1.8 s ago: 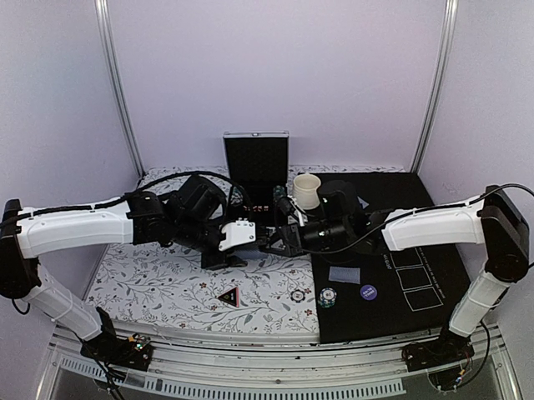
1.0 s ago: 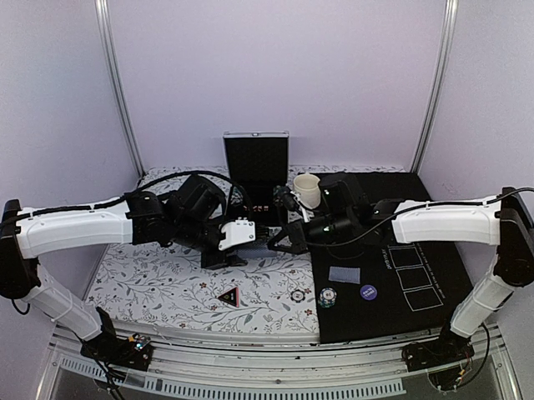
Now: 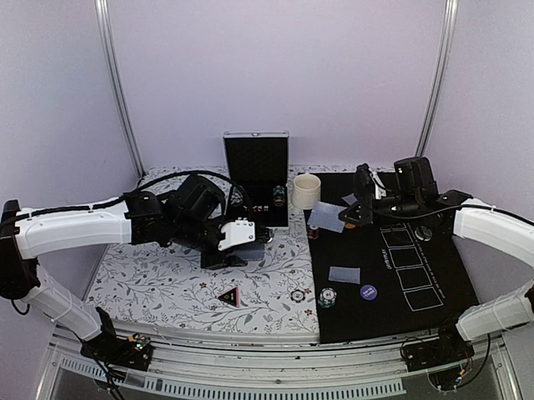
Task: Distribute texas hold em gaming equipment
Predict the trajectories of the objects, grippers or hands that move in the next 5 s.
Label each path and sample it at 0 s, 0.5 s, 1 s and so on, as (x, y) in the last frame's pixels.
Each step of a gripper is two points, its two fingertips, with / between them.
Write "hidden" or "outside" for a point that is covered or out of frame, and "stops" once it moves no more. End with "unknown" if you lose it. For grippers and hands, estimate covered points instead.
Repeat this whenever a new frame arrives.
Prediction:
blue-backed playing card: (327, 217) (333, 270) (335, 272) stops
blue-backed playing card: hidden hidden hidden hidden hidden hidden (257, 254) (264, 254) (296, 219) (356, 176) (355, 186)
right gripper: (339, 215)/(339, 217) (341, 266)/(342, 269) (344, 269)/(345, 272) (340, 245)/(341, 251) (282, 242)/(282, 251) (257, 244)/(256, 252) (259, 249)/(259, 252) (267, 249)/(267, 252) (301, 216)/(302, 220) (360, 175)/(361, 178) (359, 185)/(359, 187)

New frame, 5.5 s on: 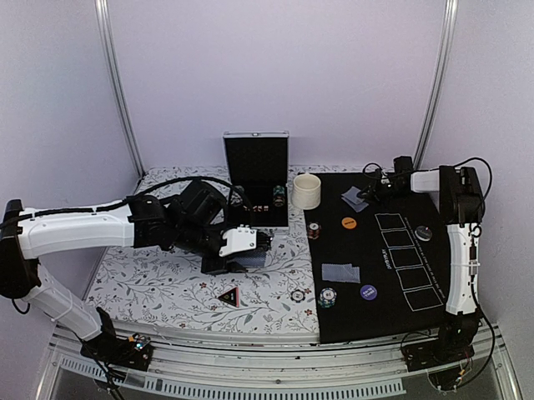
playing card with many red pips: hidden hidden hidden hidden (256, 253) (264, 249) (277, 242) (290, 234) (333, 211) (370, 206) (399, 209)
right gripper: (357, 194)/(358, 197) (369, 170)/(375, 178) (294, 208)/(297, 214) (274, 232)/(271, 243) (262, 245)/(259, 255) (268, 244)/(267, 250) (282, 238)/(282, 243) (297, 232)/(297, 236) (338, 209)/(339, 213) (373, 203)/(374, 205) (398, 206)/(400, 206)

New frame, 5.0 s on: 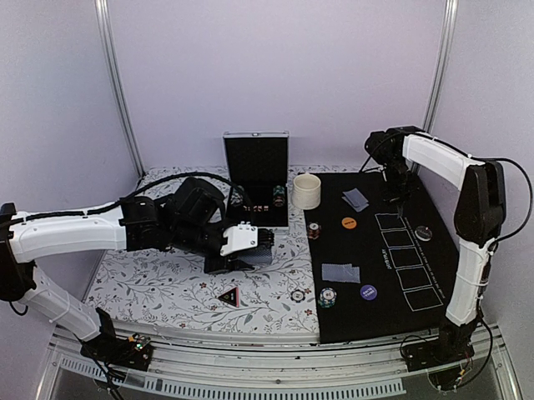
playing card with many red pips: (400, 209) (406, 208) (405, 212) (408, 245) (421, 261) (414, 227) (403, 222) (395, 221) (392, 219) stops
right gripper: (399, 206)/(401, 206) (404, 205)/(407, 205) (404, 209)/(406, 209) (407, 241)/(409, 241) (420, 258)/(423, 258) (411, 224)/(414, 223) (398, 220)/(401, 217) (390, 219)/(393, 217) (387, 217)/(390, 215) (386, 217)/(391, 214) (347, 197)/(352, 198)

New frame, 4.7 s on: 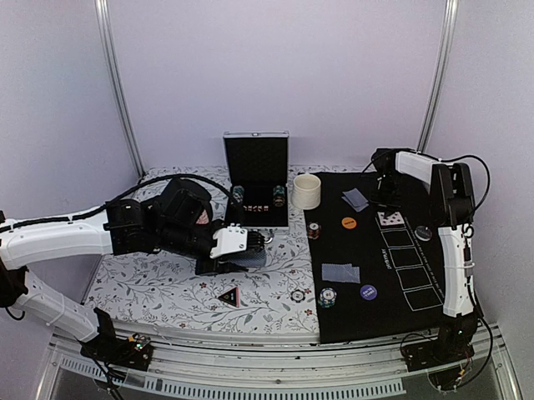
playing card with black pips: hidden hidden hidden (249, 252) (254, 251) (261, 248) (268, 245) (323, 219) (396, 215) (407, 231) (401, 239)
right gripper: (385, 217)/(391, 213) (313, 179)/(317, 184) (266, 224)/(269, 230) (257, 241)/(257, 249) (259, 242)/(259, 250) (267, 242)/(267, 247) (276, 241)/(276, 245) (329, 217)/(331, 220) (395, 212)/(398, 213) (405, 229)/(407, 227) (395, 237)/(398, 234)

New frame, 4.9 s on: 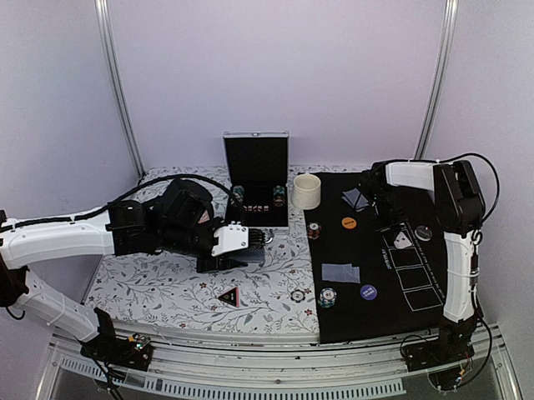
playing card with few red pips: hidden hidden hidden hidden hidden hidden hidden (255, 250) (265, 245) (310, 203) (399, 222)
right gripper: (395, 237)/(398, 234) (393, 238)/(399, 233) (350, 238)/(355, 237) (307, 238)/(310, 240) (264, 238)/(266, 243) (263, 241)/(264, 245) (263, 243)/(263, 247) (263, 246)/(263, 249) (272, 242)/(273, 246) (321, 202)/(322, 205) (399, 219)/(401, 220)

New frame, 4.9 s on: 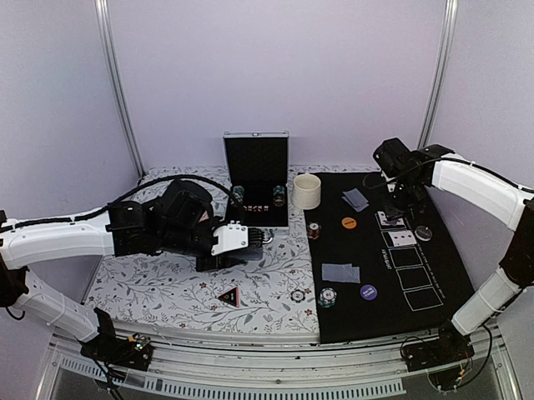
playing card with black pips: (402, 238) (402, 238) hidden hidden (395, 223) (395, 229) hidden (395, 229) hidden hidden (392, 223)
playing card with few red pips: (392, 212) (419, 254) (420, 258) (417, 254) (410, 238) (412, 240) (411, 247) (402, 248) (411, 262) (408, 257) (412, 255)
right gripper: (393, 208)/(395, 209) (416, 252)/(419, 251) (415, 257)/(417, 254) (412, 252)/(414, 249) (408, 235)/(411, 234) (410, 237)/(413, 236) (407, 246)/(409, 244) (396, 246)/(399, 244) (403, 261)/(406, 259) (400, 256)/(402, 253) (406, 255)/(415, 246)

